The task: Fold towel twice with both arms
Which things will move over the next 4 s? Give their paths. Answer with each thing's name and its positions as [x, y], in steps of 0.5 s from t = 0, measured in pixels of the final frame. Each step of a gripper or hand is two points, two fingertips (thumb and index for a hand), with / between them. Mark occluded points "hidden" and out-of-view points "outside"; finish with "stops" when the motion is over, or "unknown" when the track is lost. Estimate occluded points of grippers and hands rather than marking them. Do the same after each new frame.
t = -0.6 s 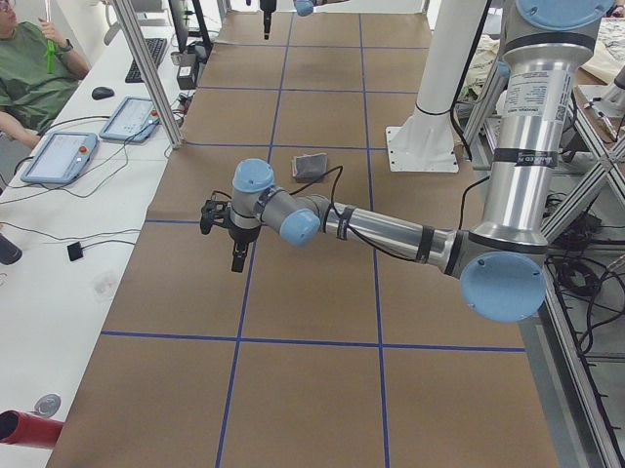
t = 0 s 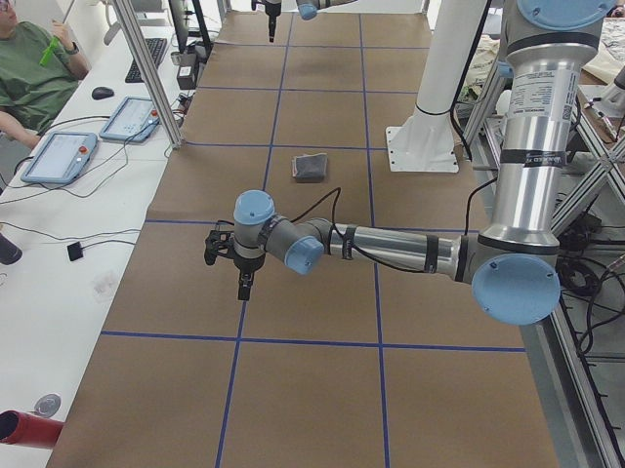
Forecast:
green-handled stick: [59, 31] [77, 30] [95, 29] [88, 30] [70, 32] [51, 33] [46, 33] [44, 34] [41, 34]
hand on the left: [38, 133]/[43, 143] [38, 133]/[43, 143] [38, 133]/[43, 143] [36, 115]/[45, 124] [33, 90]/[48, 97] [31, 66]/[51, 69] [32, 63]/[50, 64] [34, 63]/[47, 62] [36, 63]/[45, 59]
hand on the right: [59, 28]/[53, 22] [74, 28]/[71, 22] [88, 28]/[89, 22] [81, 29]/[80, 24] [65, 30]/[62, 27] [48, 31]/[43, 30] [43, 29]/[37, 26] [39, 27]/[34, 21] [35, 24]/[30, 17]
robot's left gripper: [244, 297]/[249, 269] [248, 304]/[257, 274] [265, 332]/[274, 299] [280, 356]/[288, 321] stops
robot's right gripper: [273, 42]/[274, 31] [278, 19]/[281, 13] [298, 10]/[299, 5] [307, 10]/[309, 5] [310, 11]/[311, 6] [309, 9]/[310, 3] stops

